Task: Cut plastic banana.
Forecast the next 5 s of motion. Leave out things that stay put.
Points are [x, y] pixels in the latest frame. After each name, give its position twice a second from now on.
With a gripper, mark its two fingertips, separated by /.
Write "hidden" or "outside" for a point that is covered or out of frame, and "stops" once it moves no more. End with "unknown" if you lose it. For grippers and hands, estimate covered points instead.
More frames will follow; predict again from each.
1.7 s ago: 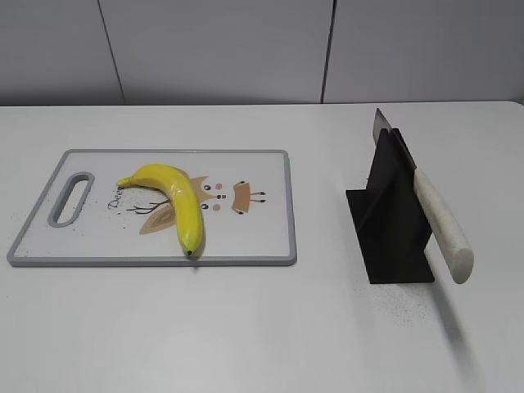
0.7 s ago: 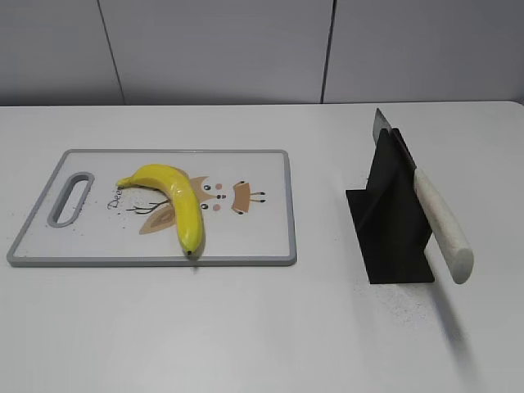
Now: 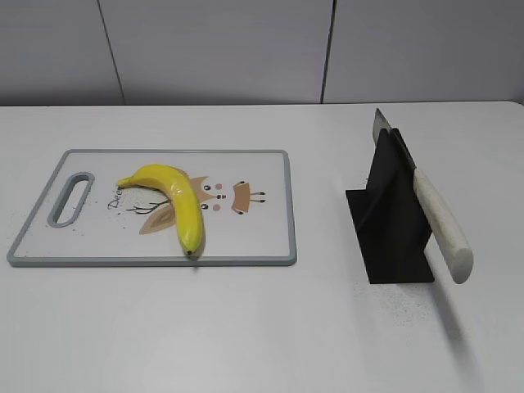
white-handled knife: [418, 190] [418, 190] [418, 190] [418, 190] [418, 190] [418, 190] [424, 188] [435, 168] [427, 116] [394, 93] [348, 93]
robot's right gripper: outside outside outside [462, 248]/[516, 240] [416, 261]/[455, 259] [427, 260]/[444, 259] [430, 258]/[446, 258] [451, 231]/[469, 231] [447, 157]/[463, 156] [446, 130]/[456, 122] [429, 116]/[431, 105]

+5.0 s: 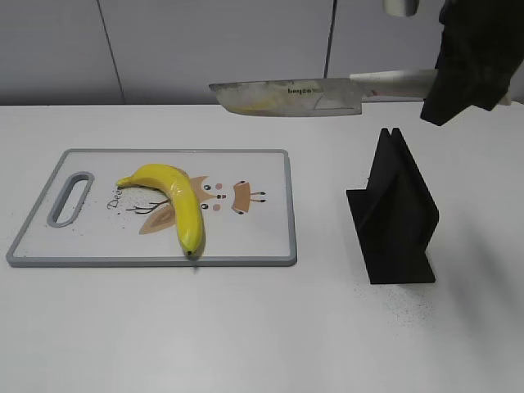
white-handled knife: [348, 93] [283, 82] [234, 88] [198, 108] [188, 106] [189, 121] [194, 131] [204, 153] [211, 175] stops
robot's left gripper: outside outside outside [72, 78]/[70, 121] [102, 109]/[99, 138] [110, 125]/[110, 126] [116, 131]/[116, 132] [144, 164]/[144, 165] [153, 189]/[153, 190] stops
robot's right gripper: [429, 116]/[431, 105] [362, 81]/[363, 71] [314, 102]/[313, 93] [283, 127]/[282, 118] [274, 128]/[273, 119] [274, 141]/[273, 133] [274, 137]/[273, 129] [279, 163]/[278, 155] [282, 190]/[282, 182] stops

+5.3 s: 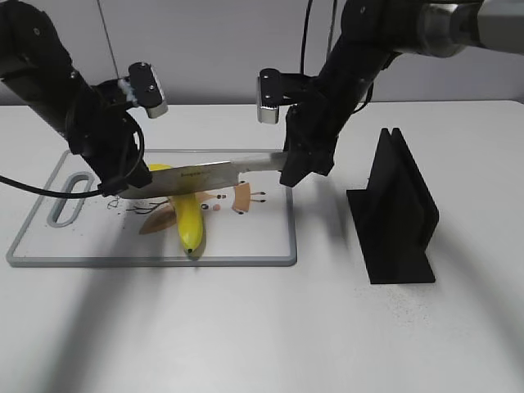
white-handled knife: [211, 174] [208, 147] [209, 128] [228, 104] [293, 71] [359, 83] [401, 110] [423, 134] [446, 148] [452, 145] [435, 155]
robot's left gripper: [153, 187]/[153, 188] [140, 150]/[141, 151] [139, 111]/[148, 147] [88, 35]/[126, 68] outside outside outside outside stops
robot's right gripper: [282, 185]/[282, 177] [283, 161]/[282, 154] [282, 152]/[281, 144] [297, 119]/[298, 111] [330, 97]/[339, 92] [389, 115]/[402, 111] [437, 160]/[451, 157] [454, 190]/[469, 187] [468, 201]/[484, 201] [471, 202]/[488, 203] [437, 224]/[452, 225]

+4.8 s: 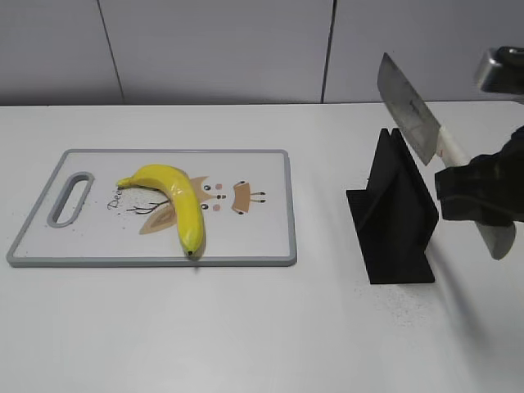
white-handled knife: [441, 152] [425, 159] [429, 154] [424, 166] [417, 179] [414, 182] stops
robot's right gripper: [451, 211]/[467, 211] [430, 218]/[446, 219] [434, 209]/[449, 210] [428, 227]/[443, 229] [418, 225]/[451, 228] [428, 179]/[492, 181] outside outside outside stops

